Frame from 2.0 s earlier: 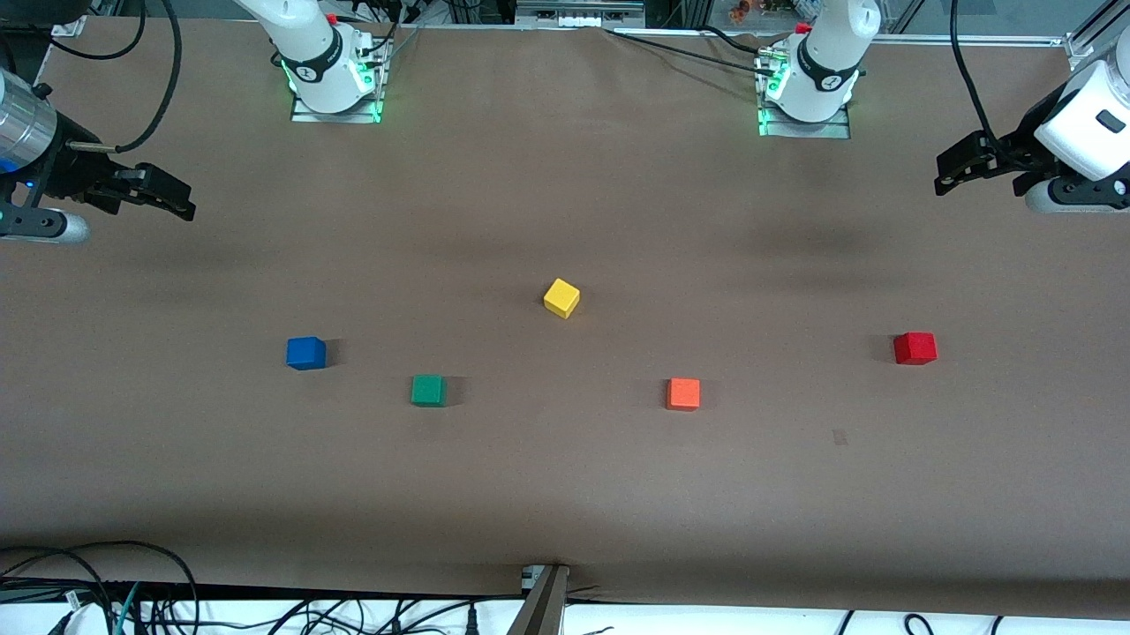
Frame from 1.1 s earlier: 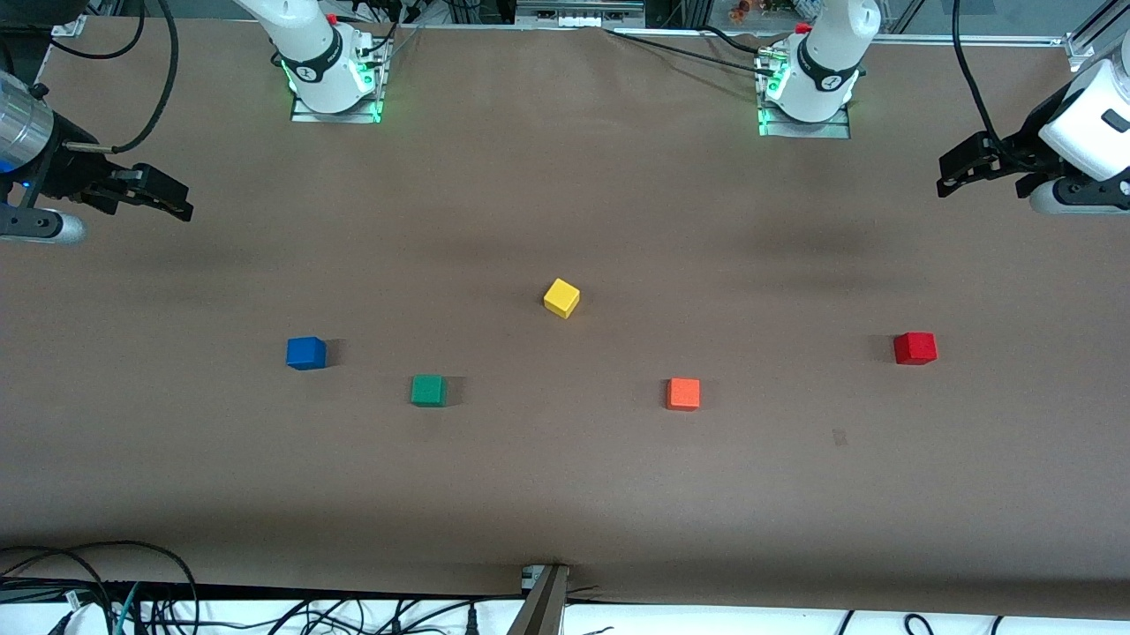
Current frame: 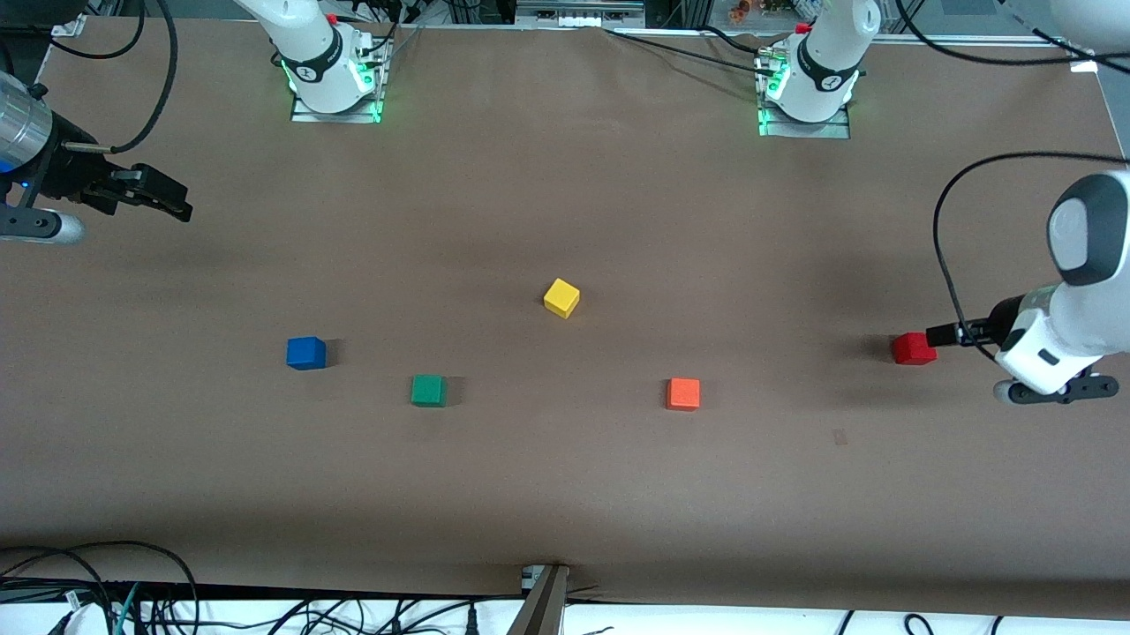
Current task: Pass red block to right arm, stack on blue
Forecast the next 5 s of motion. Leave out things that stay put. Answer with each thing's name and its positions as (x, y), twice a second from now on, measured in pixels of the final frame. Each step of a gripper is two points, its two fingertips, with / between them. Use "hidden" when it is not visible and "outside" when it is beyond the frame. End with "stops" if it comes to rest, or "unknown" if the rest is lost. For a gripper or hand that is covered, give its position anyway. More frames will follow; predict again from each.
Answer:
red block: (915, 347) (915, 347) (915, 347) (915, 347) (915, 347) (915, 347) (922, 352) (910, 353) (838, 343) (755, 333) (659, 324)
robot's left gripper: (930, 337)/(989, 332) (911, 361)/(964, 363) (896, 345)/(944, 349) (889, 343)/(935, 347) (888, 345)/(934, 348) (900, 347)/(927, 350) (909, 337)/(937, 344) (905, 346)/(937, 359) (845, 332)/(867, 356) (750, 311)/(759, 343) (647, 304)/(647, 339)
robot's right gripper: (118, 209)/(186, 215) (118, 209)/(186, 215) (118, 209)/(186, 216) (118, 209)/(186, 215) (119, 209)/(187, 215) (119, 209)/(187, 215) (119, 209)/(187, 215) (119, 211)/(187, 217) (147, 241)/(212, 244) (177, 247)/(240, 241) (308, 244)/(347, 233)

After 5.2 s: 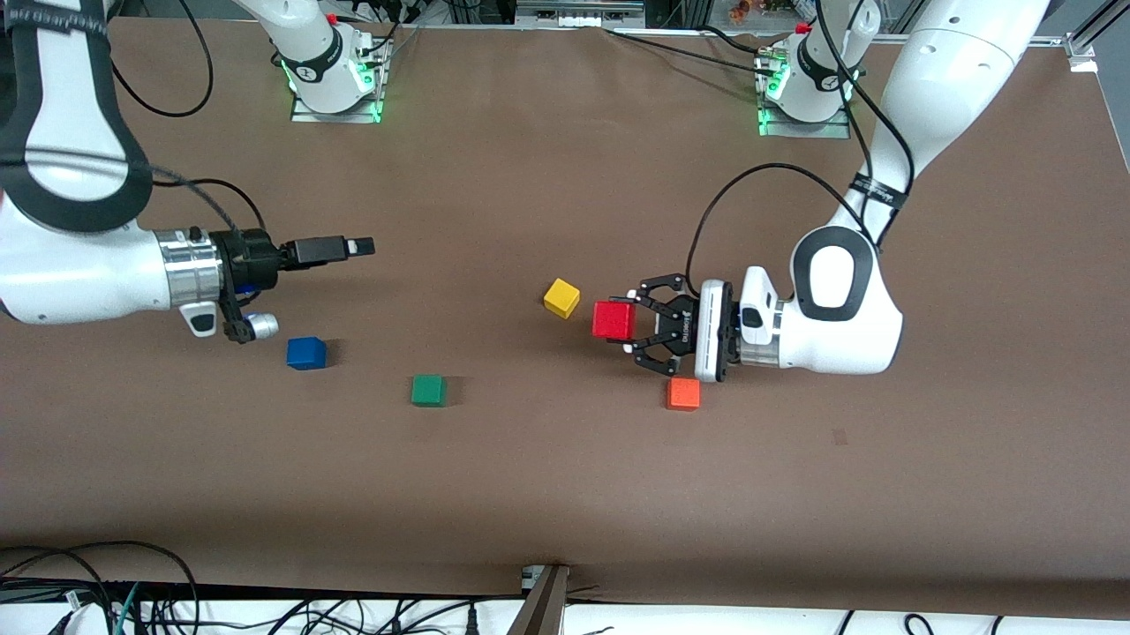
red block: (613, 319) (593, 317) (575, 316) (567, 314) (565, 313) (563, 312) (563, 312) (561, 314) (538, 327) (515, 340) (462, 335)
robot's left gripper: (611, 302)/(609, 337) (592, 301)/(589, 338) (571, 300)/(569, 337) (564, 299)/(562, 336) (561, 296)/(559, 334) (561, 297)/(559, 334) (560, 297)/(559, 334) (560, 297)/(559, 335) (566, 287)/(563, 346) (575, 287)/(573, 351) (596, 274)/(595, 339)
robot's right gripper: (349, 252)/(374, 246) (415, 268)/(410, 267) (467, 288)/(454, 282) (513, 298)/(501, 290) (533, 304)/(521, 298) (551, 313)/(541, 307) (560, 317)/(552, 313) (566, 318)/(562, 315) (562, 324)/(557, 321) (524, 345)/(522, 342) (464, 359)/(473, 353)

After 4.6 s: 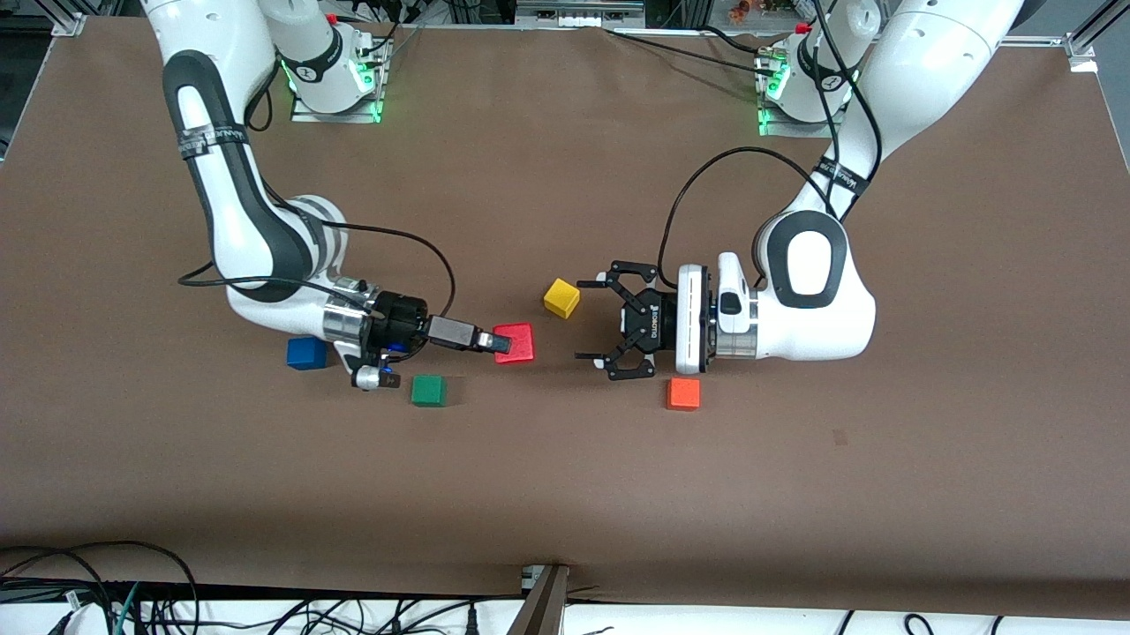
red block: (512, 342) (455, 334) (397, 326) (339, 317) (313, 320) (295, 329) (287, 342) (286, 350) stops
robot's left gripper: (577, 287)/(575, 352) (600, 272)/(600, 337) (655, 253)/(657, 314) (713, 233)/(727, 291) (778, 234)/(813, 283) (825, 221)/(885, 254) (907, 221)/(979, 230) (920, 204)/(992, 208) stops
robot's right gripper: (516, 348)/(514, 345) (455, 359)/(464, 353) (387, 340)/(409, 331) (318, 324)/(345, 315) (300, 326)/(328, 319) (276, 336)/(306, 329) (267, 348)/(297, 341) (269, 358)/(299, 355) stops

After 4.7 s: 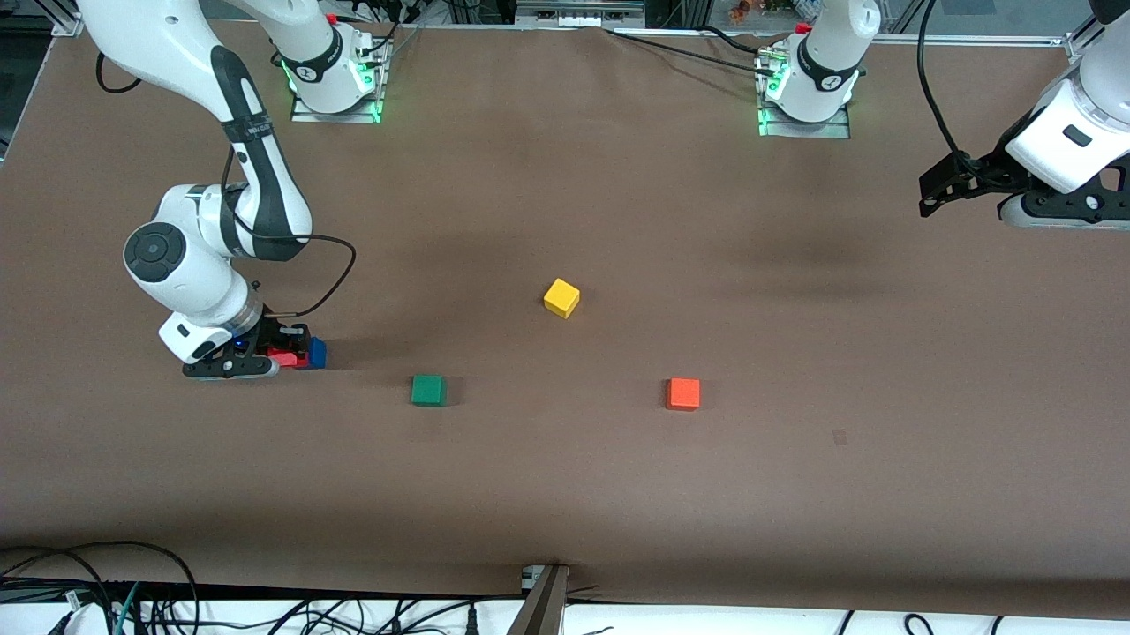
robot's right gripper: (270, 357)/(300, 355) (272, 356)/(301, 354) (272, 355)/(301, 354) (273, 354)/(303, 353) (272, 353)/(304, 352) (259, 354)/(309, 352) (230, 355)/(286, 352) (194, 289)/(253, 285) (131, 221)/(195, 217) (113, 208)/(180, 204) (111, 206)/(179, 201)

